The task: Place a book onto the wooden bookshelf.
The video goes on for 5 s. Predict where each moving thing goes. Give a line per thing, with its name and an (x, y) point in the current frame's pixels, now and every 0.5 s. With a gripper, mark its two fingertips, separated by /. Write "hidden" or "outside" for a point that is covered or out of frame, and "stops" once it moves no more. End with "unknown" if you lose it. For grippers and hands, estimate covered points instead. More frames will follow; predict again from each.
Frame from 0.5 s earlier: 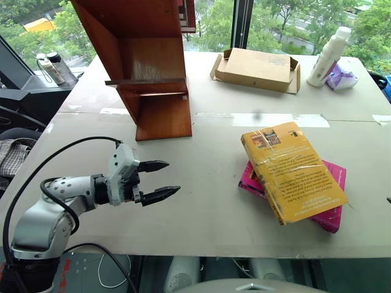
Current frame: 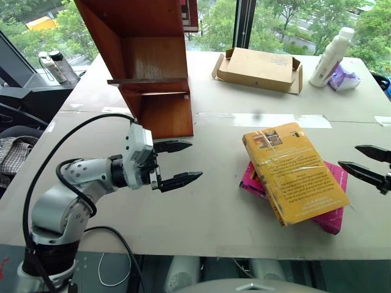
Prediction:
yellow book: (291, 171) (285, 171) (278, 172) (272, 173) (272, 173) (272, 173) (269, 167) (258, 128) (258, 69) (209, 48) (176, 36)
left gripper: (192, 144)/(203, 173) (194, 157)/(203, 188) (196, 169)/(204, 203) (207, 170)/(211, 198) (225, 165)/(225, 182) (243, 159)/(238, 167) (252, 159)/(245, 164) (235, 129)/(232, 134) (231, 88)/(227, 91) (191, 58)/(187, 65) (164, 39)/(160, 48)
right gripper: (355, 147)/(338, 162) (327, 155)/(315, 171) (299, 162)/(292, 181) (300, 161)/(295, 183) (326, 153)/(320, 179) (352, 144)/(344, 175) (343, 147)/(332, 179) (343, 133)/(327, 160) (349, 105)/(330, 129) (346, 86)/(326, 111) (343, 73)/(324, 100)

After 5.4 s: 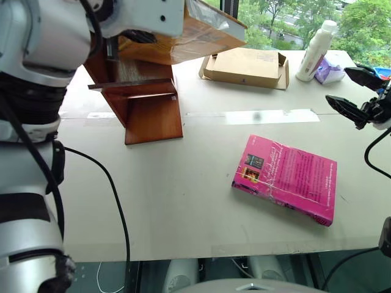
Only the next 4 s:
yellow book: (169, 31) (153, 24) (153, 48) (159, 59) (156, 64) (152, 69) stops
left gripper: (160, 31)/(157, 40) (138, 19)/(135, 29) (141, 51)/(138, 61) (158, 61)/(155, 72) (161, 58)/(153, 85) (148, 56)/(135, 96) (134, 52)/(144, 98) (171, 111)/(188, 138) (178, 142)/(199, 160)
right gripper: (344, 69)/(325, 96) (331, 67)/(314, 93) (329, 71)/(313, 98) (339, 73)/(322, 100) (344, 75)/(326, 103) (346, 77)/(328, 105) (348, 76)/(329, 104) (366, 95)/(346, 121) (381, 111)/(359, 136)

